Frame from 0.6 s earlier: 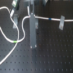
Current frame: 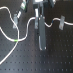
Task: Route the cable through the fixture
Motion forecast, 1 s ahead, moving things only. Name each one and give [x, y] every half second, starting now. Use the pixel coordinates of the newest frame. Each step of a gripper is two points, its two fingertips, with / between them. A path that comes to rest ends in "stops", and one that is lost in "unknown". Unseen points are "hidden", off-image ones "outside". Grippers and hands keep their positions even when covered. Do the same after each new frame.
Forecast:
white cable with colored tape marks: [29, 21] [27, 19] [26, 19]
robot gripper: [37, 20]/[41, 20] [34, 18]/[38, 18] [34, 17]/[38, 17]

